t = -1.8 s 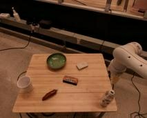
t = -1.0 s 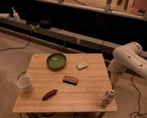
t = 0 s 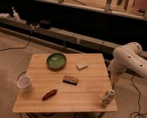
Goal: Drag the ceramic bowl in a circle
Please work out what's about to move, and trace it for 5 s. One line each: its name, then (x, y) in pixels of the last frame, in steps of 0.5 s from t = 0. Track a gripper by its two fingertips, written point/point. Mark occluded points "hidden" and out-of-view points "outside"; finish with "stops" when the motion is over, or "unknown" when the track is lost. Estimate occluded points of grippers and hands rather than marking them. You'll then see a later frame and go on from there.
robot's right gripper: (113, 84)/(109, 71) (113, 84)/(109, 70) (102, 75)/(98, 62) (90, 71)/(84, 60) (88, 71)/(80, 62) (83, 67)/(74, 58) (76, 65)/(66, 57) (72, 68)/(62, 61) (72, 68)/(62, 61) (79, 67)/(70, 59) (79, 67)/(70, 59)

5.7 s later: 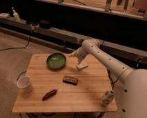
green ceramic bowl: (56, 61) (56, 61) (56, 61) (56, 61) (56, 61) (55, 61) (57, 60) (56, 60) (54, 60) (48, 63) (46, 65)
robot's right gripper: (78, 65)/(70, 58) (75, 63)/(66, 56) (72, 62)/(64, 56) (70, 63)/(61, 57) (69, 64)/(61, 58) (66, 64)/(62, 61) (65, 64)/(65, 64) (65, 64)/(65, 64) (63, 66)/(62, 65) (58, 68)/(57, 68) (56, 68)/(55, 68)

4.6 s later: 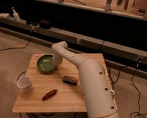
green ceramic bowl: (47, 64) (45, 65) (46, 69) (49, 72) (58, 70) (66, 67) (69, 64) (61, 63) (47, 67) (43, 71) (44, 74)
robot's right gripper: (57, 68)/(56, 68) (55, 69)/(55, 68) (56, 74)/(55, 74) (60, 76)/(59, 76) (68, 74)/(67, 73) (77, 72)/(76, 72) (78, 68)/(78, 67) (69, 68)/(68, 67) (55, 72)/(54, 72) (55, 75)/(54, 75) (53, 77)/(52, 77)

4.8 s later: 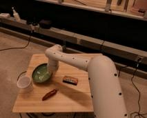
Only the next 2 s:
green ceramic bowl: (42, 73) (46, 75) (54, 72) (54, 72) (59, 73)
robot's right gripper: (53, 76)/(52, 76) (58, 78)/(57, 77) (65, 76)/(64, 76) (64, 76)/(63, 76) (69, 78)/(69, 78)

